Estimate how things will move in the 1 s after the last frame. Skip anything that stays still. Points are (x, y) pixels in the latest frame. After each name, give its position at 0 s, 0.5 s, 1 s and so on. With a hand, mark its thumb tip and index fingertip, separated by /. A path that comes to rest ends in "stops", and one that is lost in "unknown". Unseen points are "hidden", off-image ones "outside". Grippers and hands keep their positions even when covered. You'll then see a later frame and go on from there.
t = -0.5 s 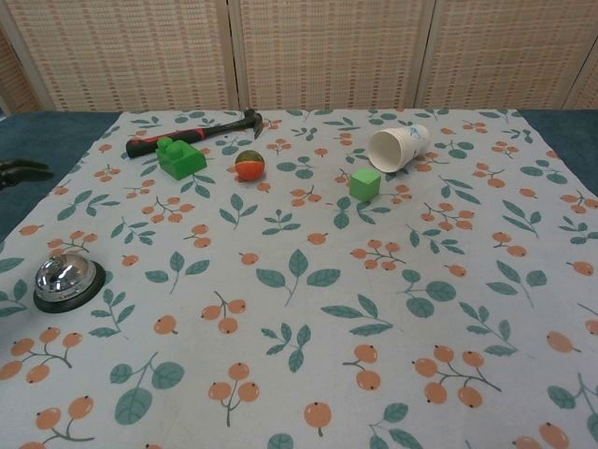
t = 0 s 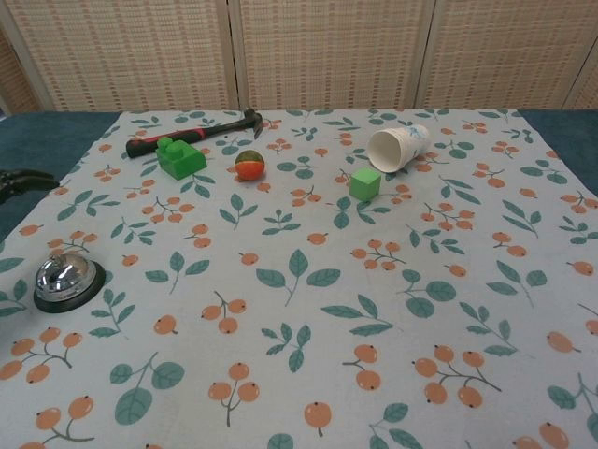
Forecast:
robot hand: (0, 269)/(59, 184) (6, 285)/(89, 195) (22, 328)/(96, 243)

